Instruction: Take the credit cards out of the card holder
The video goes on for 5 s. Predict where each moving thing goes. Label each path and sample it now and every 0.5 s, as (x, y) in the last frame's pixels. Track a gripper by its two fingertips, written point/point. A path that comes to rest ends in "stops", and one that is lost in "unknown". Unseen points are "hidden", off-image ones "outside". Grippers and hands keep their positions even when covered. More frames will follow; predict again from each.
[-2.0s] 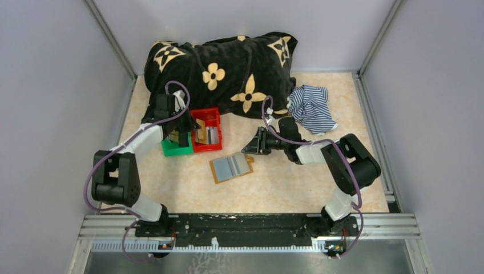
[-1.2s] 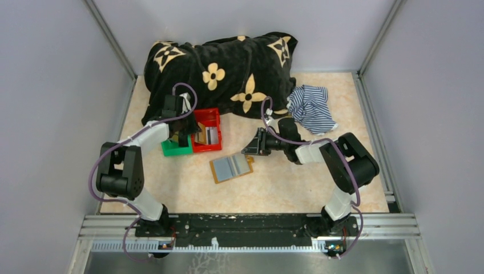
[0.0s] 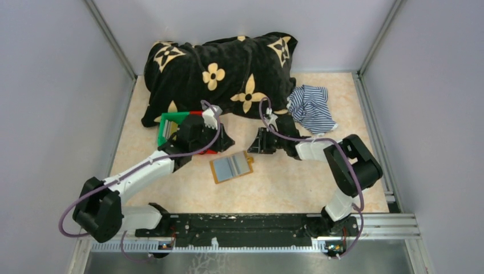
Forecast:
robot's left gripper: (229, 140)/(233, 141) (229, 166)/(232, 167) (220, 175)/(222, 175) (222, 173)/(224, 173) (222, 173)/(225, 173) (222, 173)/(225, 173) (222, 173)/(224, 173) (222, 173)/(224, 173) (215, 175)/(218, 175) (213, 171)/(216, 172) (218, 173)/(220, 173)
robot's right gripper: (248, 150)/(253, 151) (254, 153)/(254, 153) (250, 161)/(250, 161) (250, 164)/(250, 164) (249, 165)/(249, 165) (253, 164)/(253, 164) (245, 167)/(245, 167) (241, 165)/(241, 165) (233, 167)/(233, 167) (232, 168)/(232, 168) (235, 160)/(235, 160)

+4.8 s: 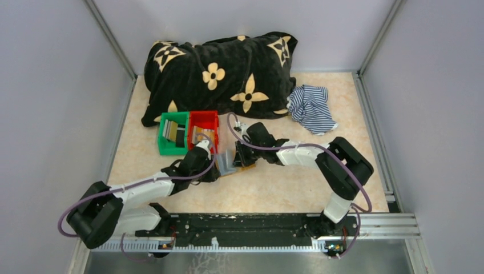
robot's left gripper: (217, 174)/(220, 174) (217, 170)/(220, 170) (219, 167)/(222, 167) (222, 164)/(225, 164) (224, 164)/(227, 164) (230, 162)/(233, 162) (216, 160)/(226, 159) stops

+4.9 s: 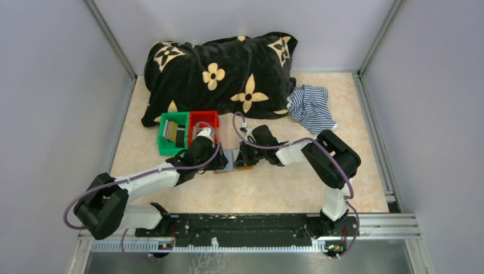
robot's left gripper: (217, 161)/(227, 160) (220, 161)/(230, 161) (219, 161)/(229, 161) (221, 160)/(231, 160) (226, 160)/(236, 159) (233, 161)/(241, 161) (235, 162)/(243, 162) (239, 158)/(247, 158) (243, 158)/(251, 158) (245, 155)/(253, 155) (245, 154)/(253, 154)
robot's right gripper: (234, 166)/(234, 166) (234, 166)/(234, 166) (234, 166)/(234, 166) (234, 166)/(234, 166) (234, 166)/(234, 166) (235, 165)/(235, 165) (244, 159)/(244, 159) (248, 155)/(248, 155) (252, 155)/(252, 155) (253, 164)/(253, 164) (248, 168)/(248, 168)

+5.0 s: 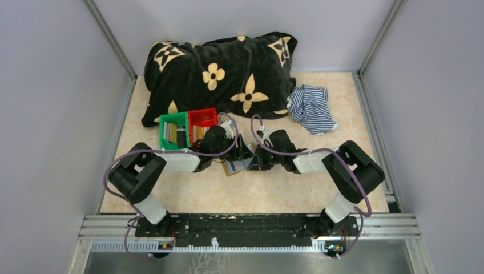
robot's left gripper: (245, 154)/(253, 154) (244, 153)/(252, 153) (243, 153)/(251, 152) (241, 152)/(249, 151) (238, 150)/(247, 150) (237, 149)/(245, 149) (233, 155)/(241, 155) (226, 160)/(234, 160) (224, 162)/(232, 161) (216, 159)/(225, 157) (215, 158)/(224, 157)
robot's right gripper: (247, 168)/(247, 168) (244, 168)/(244, 168) (243, 165)/(243, 165) (243, 164)/(243, 164) (242, 160)/(242, 160) (240, 148)/(240, 148) (240, 150)/(240, 150) (239, 150)/(239, 150) (235, 150)/(238, 150) (235, 153)/(238, 153) (234, 160)/(237, 159)

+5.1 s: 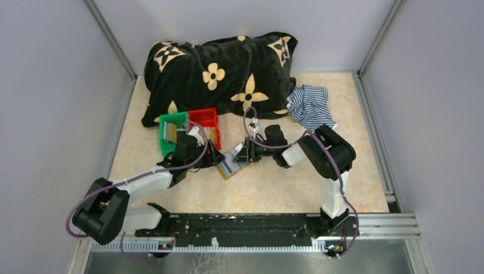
robot's left gripper: (216, 158)/(225, 157) (219, 165)/(226, 163) (217, 172)/(225, 168) (216, 169)/(225, 166) (215, 166)/(224, 163) (216, 158)/(225, 155) (222, 166)/(230, 163) (222, 166)/(230, 163) (225, 164)/(233, 161) (226, 164)/(233, 161) (217, 166)/(225, 163)
robot's right gripper: (233, 161)/(237, 160) (231, 163)/(235, 163) (231, 163)/(234, 163) (231, 163)/(235, 163) (232, 169)/(235, 168) (231, 169)/(235, 168) stops

